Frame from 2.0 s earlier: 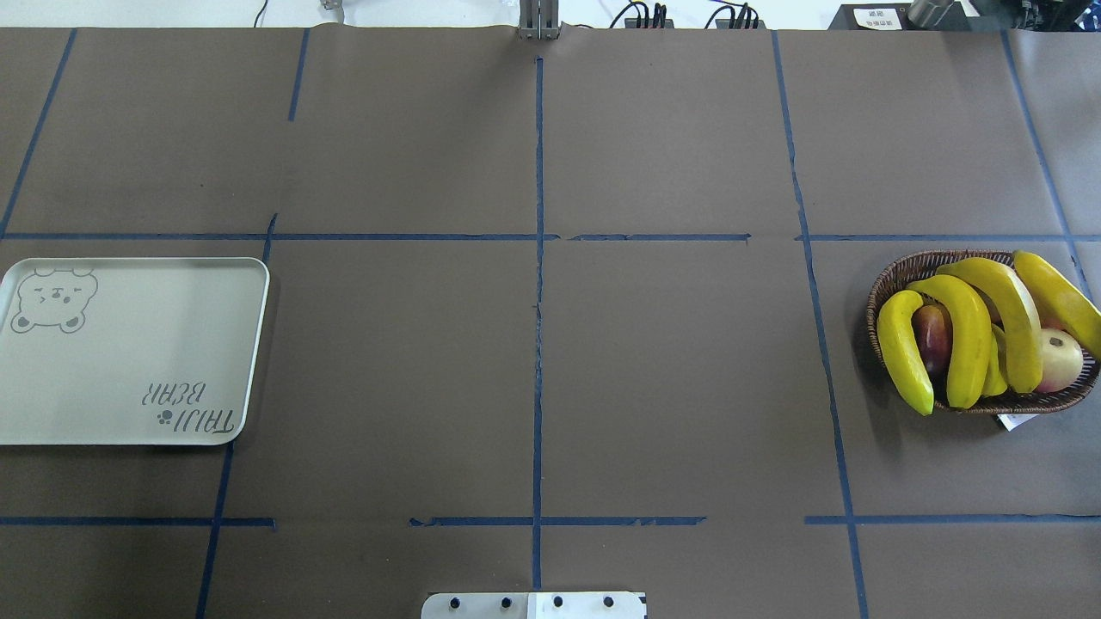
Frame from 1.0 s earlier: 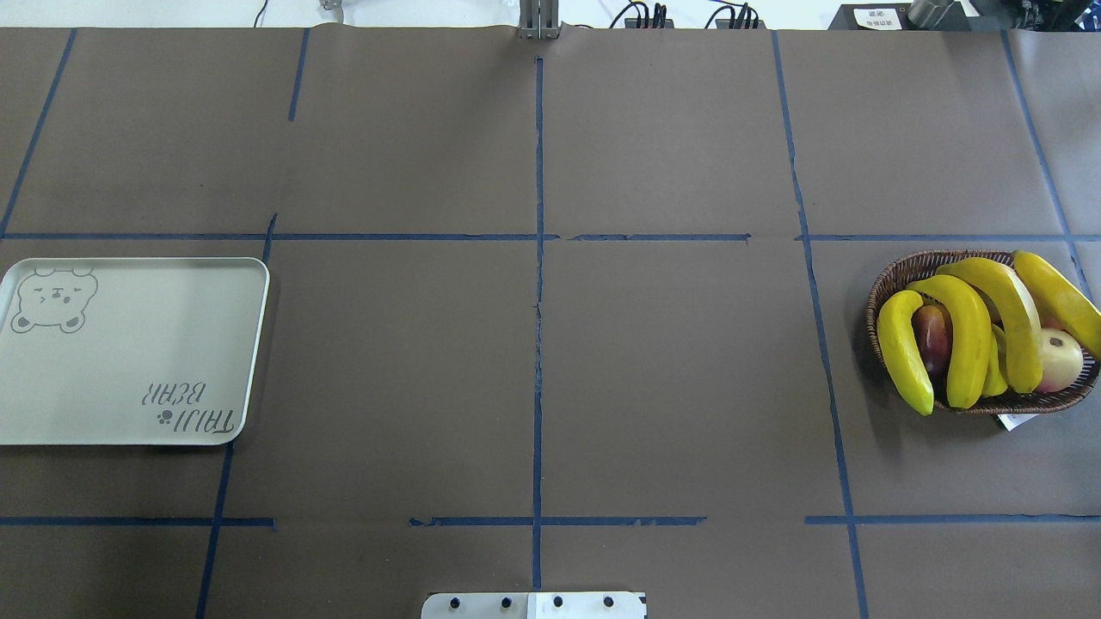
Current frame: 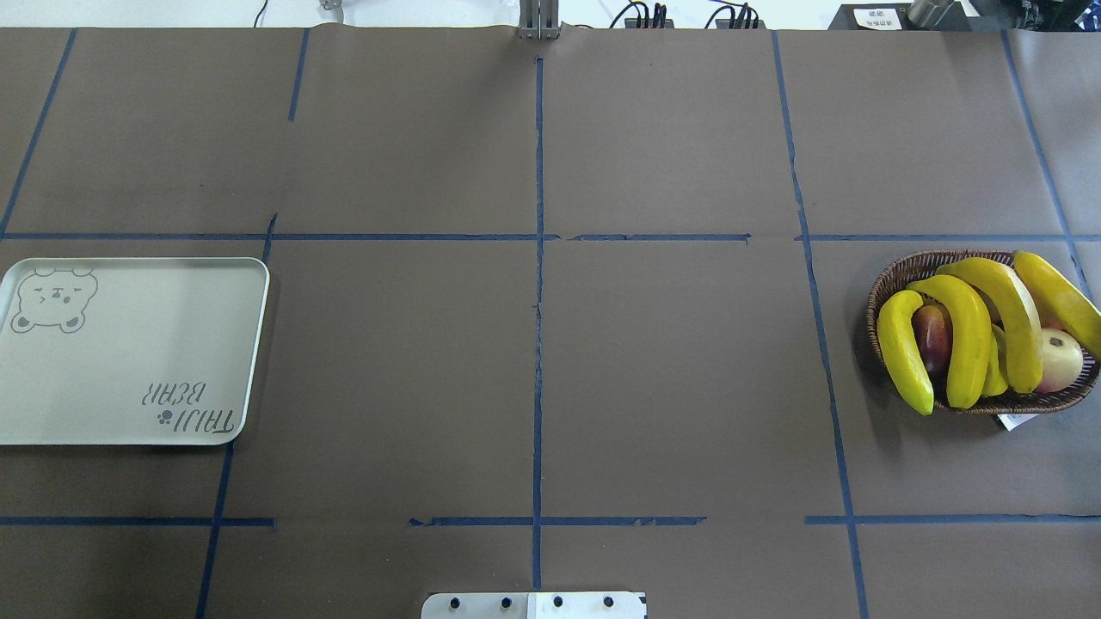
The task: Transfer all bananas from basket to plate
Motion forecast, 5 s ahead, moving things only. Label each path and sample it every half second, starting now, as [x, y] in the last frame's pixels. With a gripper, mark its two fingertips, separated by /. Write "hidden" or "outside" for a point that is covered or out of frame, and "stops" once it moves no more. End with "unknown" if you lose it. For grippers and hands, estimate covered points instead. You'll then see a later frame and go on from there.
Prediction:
robot's right gripper: outside outside outside outside [1099, 320]/outside [1088, 332]/outside [1071, 339]/outside [1065, 338]/outside [1065, 334]/[1095, 314] [1066, 333]/[1087, 318] [1073, 324]/[1093, 311]

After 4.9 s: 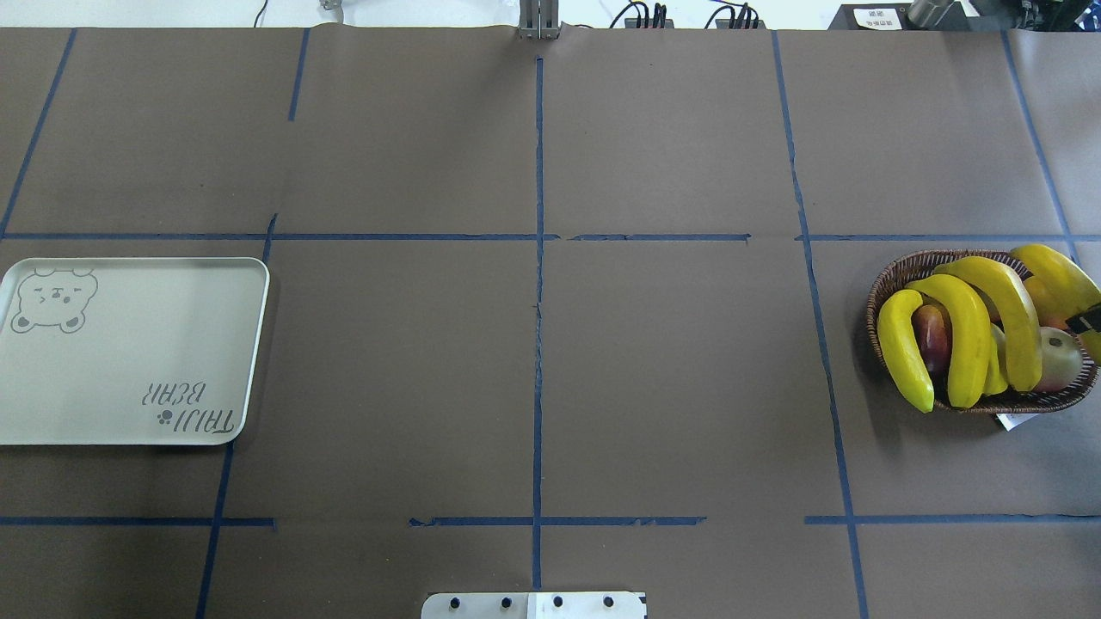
yellow banana: [1068, 291] [1076, 254] [1080, 207] [1028, 186] [942, 190] [791, 241] [640, 292] [593, 315] [570, 331] [564, 334] [561, 339]
robot's left gripper: outside outside outside outside outside [48, 189]/[98, 166] [214, 162]/[261, 122] [363, 196]/[400, 139] [481, 244]/[521, 184] [521, 279]/[563, 222] [547, 301]/[590, 246]
robot's right gripper: [1070, 326]/[1089, 313] [1098, 304]/outside outside [1066, 206]/[1087, 201] [922, 194]/[944, 195] [741, 243]/[769, 246] [604, 307]/[635, 310] [568, 327]/[600, 330] [545, 345]/[578, 347] [540, 348]/[573, 350] [538, 354]/[571, 356]

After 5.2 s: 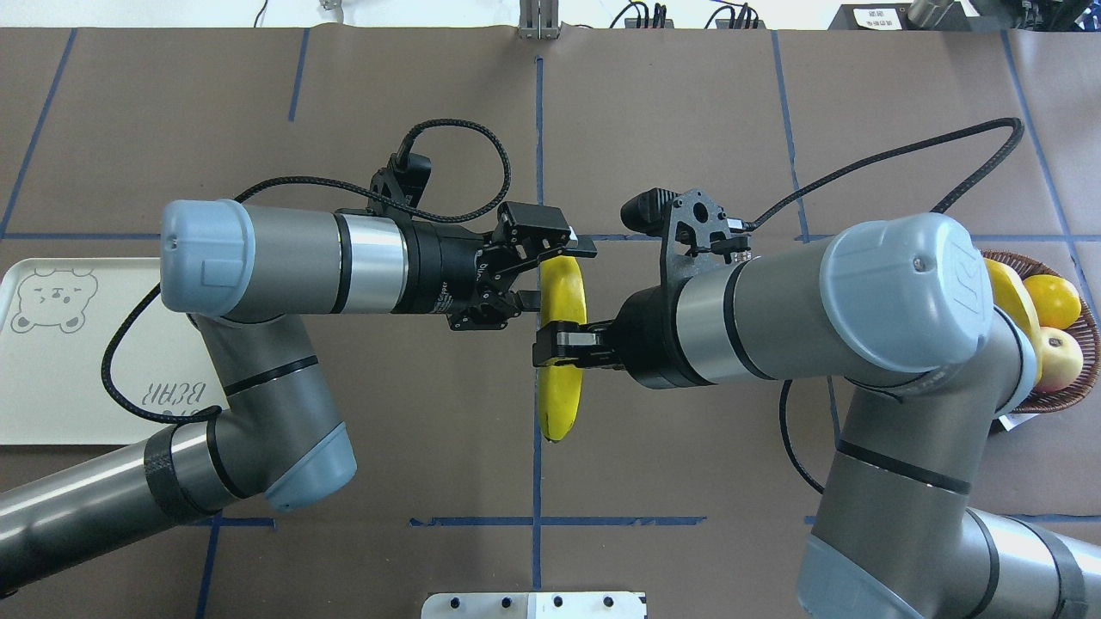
yellow banana: [561, 340] [561, 340] [556, 340] [452, 333] [348, 326] [244, 319] [140, 326] [37, 333] stops
robot's left gripper: [550, 301]/[591, 248] [568, 289]/[588, 264] [569, 288]/[588, 263] [547, 272]/[566, 249] [433, 246]/[456, 227] [263, 263]/[289, 251] [101, 285]/[132, 281] [47, 295]/[79, 292] [35, 300]/[70, 299] [7, 287]/[82, 281] outside/[75, 258]
robot's right gripper: [537, 356]/[570, 357] [536, 357]/[569, 359] [528, 358]/[580, 361] [543, 354]/[619, 358] [639, 323]/[710, 334] [683, 301]/[753, 316] [687, 299]/[757, 314] [686, 298]/[756, 313] [686, 293]/[757, 309] [689, 287]/[759, 304] [696, 275]/[767, 293]

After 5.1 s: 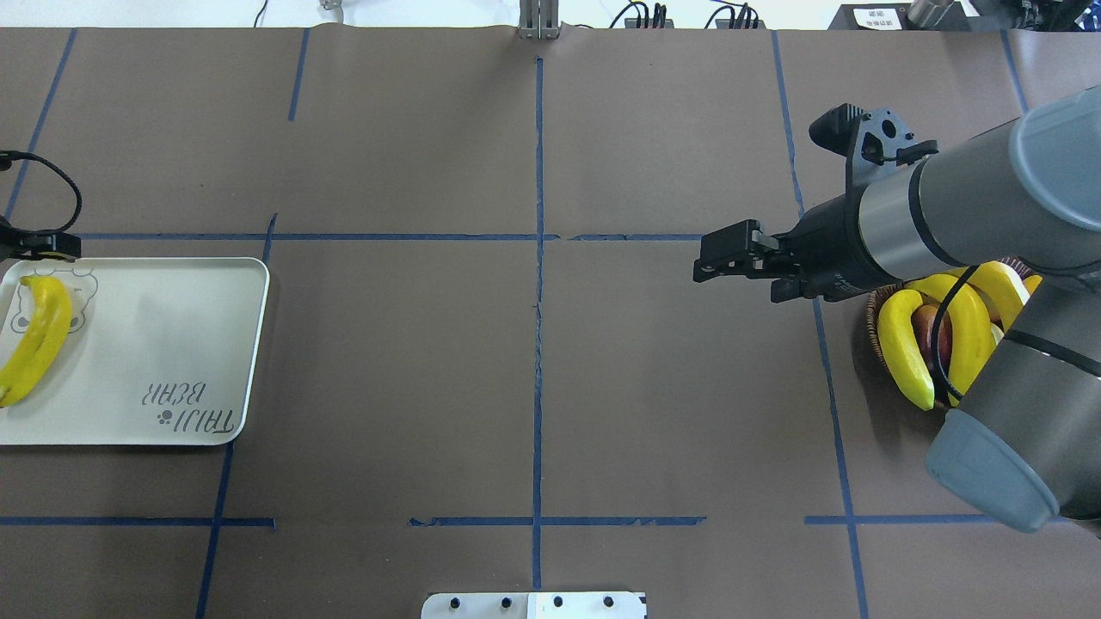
robot's left gripper: outside/[65, 252] outside/[3, 210] outside/[30, 209] outside/[63, 207] [43, 222]/[116, 220] [66, 231]/[138, 227] stops
robot's right gripper: [698, 273]/[768, 292] [765, 250]/[838, 260] [896, 235]/[972, 226] [1014, 269]/[1081, 250] [1025, 287]/[1081, 267] [1024, 293]/[1078, 277] [1008, 320]/[1060, 304] [1003, 340]/[1053, 323] [1002, 348]/[1050, 332] [1002, 350]/[1037, 337] [1004, 347]/[1026, 338]

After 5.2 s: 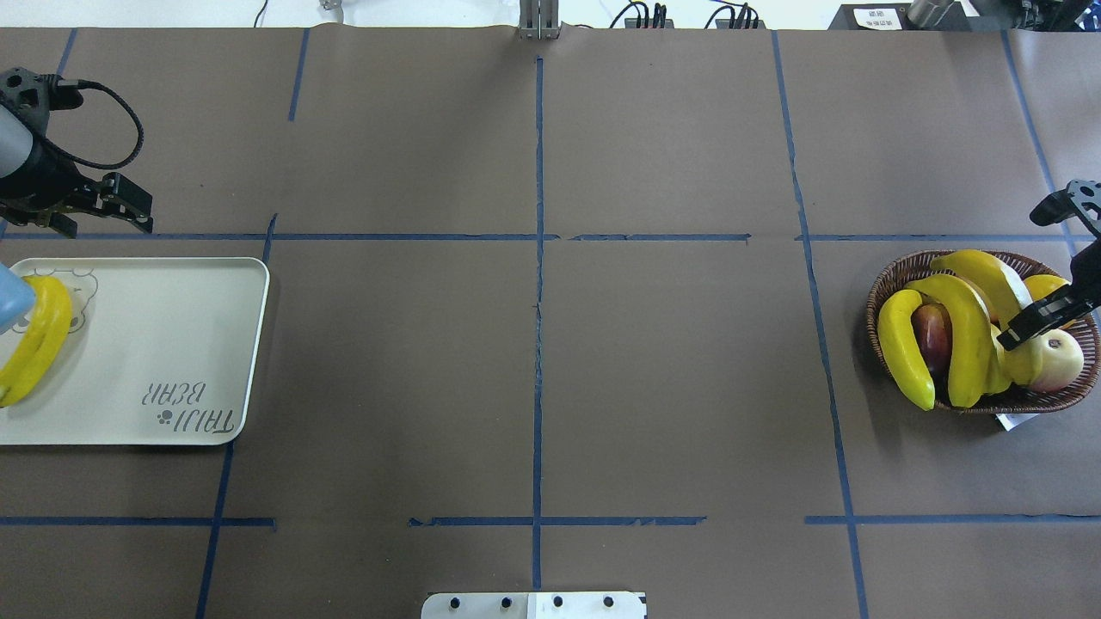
speckled yellow banana: [1008, 308] [1026, 275] [968, 229] [793, 216] [653, 241] [585, 279] [558, 296] [552, 302] [550, 307] stops
robot's left gripper: [75, 231]/[146, 227] [76, 230]/[148, 226] [96, 222]/[166, 219] [192, 224]/[258, 217] [271, 200]/[326, 177] [340, 195]/[380, 154] [433, 229]/[466, 176] [489, 262]/[525, 209] [520, 281]/[556, 228] [542, 288]/[576, 239] [550, 281]/[572, 249]
robot's right gripper: [1002, 343]/[1023, 334] [1021, 312]/[1043, 303] [968, 269]/[990, 261] [762, 246]/[790, 244] [629, 277]/[662, 277] [555, 324]/[588, 323] [538, 333]/[571, 332] [531, 341]/[565, 340] [529, 343]/[563, 341] stops

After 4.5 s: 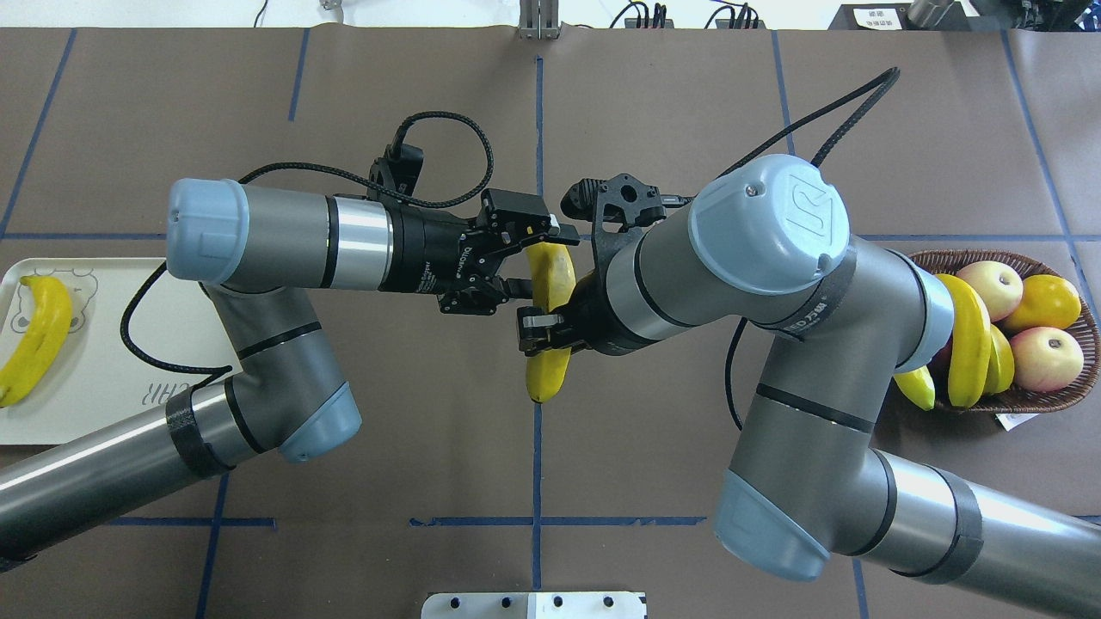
speckled yellow banana: [550, 311] [550, 314] [549, 315] [519, 305] [411, 274] [260, 279] [165, 307] [99, 339] [86, 349] stops
robot's left gripper: [542, 288]/[576, 239] [550, 281]/[572, 249] [554, 277]/[570, 255] [532, 265]/[548, 243] [427, 242]/[445, 223] [268, 233]/[287, 217] [156, 278]/[177, 266] [106, 308]/[128, 297] [83, 314]/[107, 304] [63, 316]/[116, 293] [87, 288]/[143, 259]
robot's right gripper: [529, 347]/[563, 345] [529, 350]/[563, 348] [517, 350]/[579, 347] [519, 348]/[596, 345] [552, 348]/[629, 345] [577, 342]/[653, 340] [589, 338]/[664, 337] [592, 338]/[667, 337] [594, 338]/[669, 338] [633, 315]/[706, 318] [760, 293]/[829, 295]

